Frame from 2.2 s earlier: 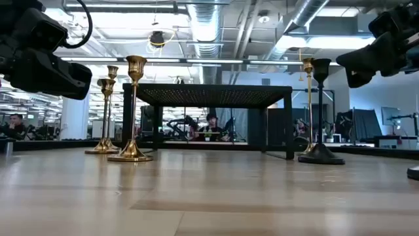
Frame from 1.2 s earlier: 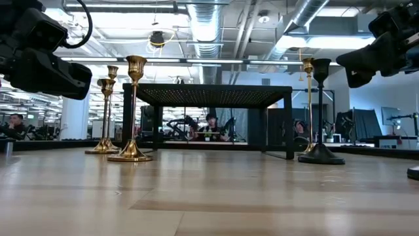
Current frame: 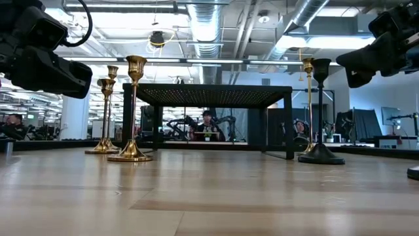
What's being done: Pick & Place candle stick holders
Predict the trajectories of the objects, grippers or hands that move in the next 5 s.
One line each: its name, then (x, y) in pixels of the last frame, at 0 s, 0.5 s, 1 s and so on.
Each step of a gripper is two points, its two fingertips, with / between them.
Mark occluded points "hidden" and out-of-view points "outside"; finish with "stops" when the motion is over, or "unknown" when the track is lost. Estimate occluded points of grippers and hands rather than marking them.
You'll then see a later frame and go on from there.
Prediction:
robot's left gripper: (77, 91)/(76, 90) (78, 90)/(77, 90) (78, 90)/(77, 89) (78, 88)/(77, 88) (79, 87)/(78, 87) (80, 85)/(79, 84) (80, 83)/(79, 83) (81, 82)/(80, 82) (83, 77)/(82, 76) (92, 46)/(91, 45) (92, 45)/(91, 45)

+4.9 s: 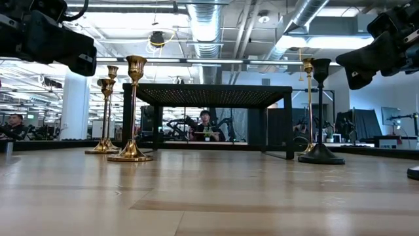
robot's left gripper: (92, 45)/(91, 45) (110, 46)/(110, 45) (118, 21)/(118, 21) (123, 30)/(123, 30) (124, 34)/(124, 34) stops
robot's right gripper: (336, 61)/(336, 61) (336, 61)/(336, 61) (329, 51)/(329, 51) (327, 64)/(327, 64) (326, 73)/(326, 73) (322, 78)/(325, 80) (319, 78)/(323, 81) (316, 80)/(320, 82) (310, 85)/(315, 87) (305, 90)/(310, 92) (306, 92)/(307, 92)

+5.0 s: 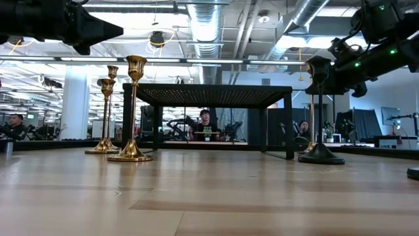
tall gold candlestick holder: (312, 107) (304, 86) (289, 44) (261, 46) (233, 49) (235, 53) (237, 57) stops
robot's right gripper: (306, 92)/(307, 92) (298, 73)/(298, 73) (284, 31)/(284, 31) (252, 33)/(252, 33) (230, 37)/(230, 37) (231, 42)/(231, 42) (232, 45)/(232, 45) (232, 45)/(233, 47) (246, 30)/(249, 35) (285, 25)/(285, 28) (291, 45)/(291, 45)

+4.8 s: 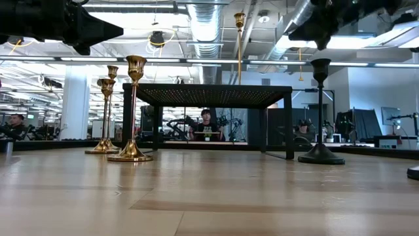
robot's left gripper: (124, 34)/(124, 34) (124, 34)/(124, 34) (115, 50)/(115, 50) (103, 57)/(103, 57) (105, 56)/(105, 56) (126, 27)/(126, 27) (144, 43)/(144, 43) (158, 52)/(158, 52) (129, 42)/(129, 42) (113, 59)/(113, 59) (103, 74)/(103, 74)
robot's right gripper: (289, 39)/(289, 39) (292, 54)/(292, 54) (292, 60)/(292, 60) stops

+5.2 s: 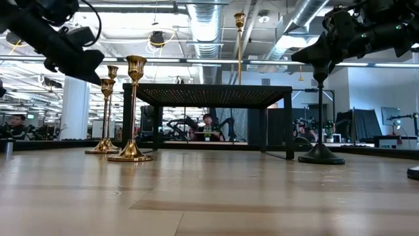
tall gold candlestick holder: (110, 108) (110, 108) (110, 108) (110, 108) (110, 108) (109, 109) (110, 108) (111, 108) (112, 101) (114, 95) (115, 88)
robot's left gripper: (100, 84)/(100, 84) (99, 79)/(99, 80) (101, 88)/(101, 88) (92, 85)/(100, 88) (95, 88)/(110, 91) (94, 96)/(109, 101) (98, 95)/(113, 98) (105, 95)/(120, 97) (106, 96)/(115, 97) (115, 97)/(115, 97) (123, 78)/(123, 78)

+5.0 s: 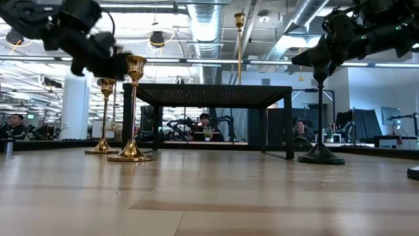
tall gold candlestick holder: (115, 88) (125, 46) (158, 44) (167, 45) (176, 46) (181, 48) (182, 51) stops
robot's left gripper: (123, 78)/(123, 78) (134, 36)/(135, 36) (166, 36)/(166, 36) (186, 38)/(186, 38) (189, 37)/(189, 37) (190, 42)/(190, 42) (192, 47)/(192, 47) (191, 47)/(193, 46) (188, 49)/(192, 47) stops

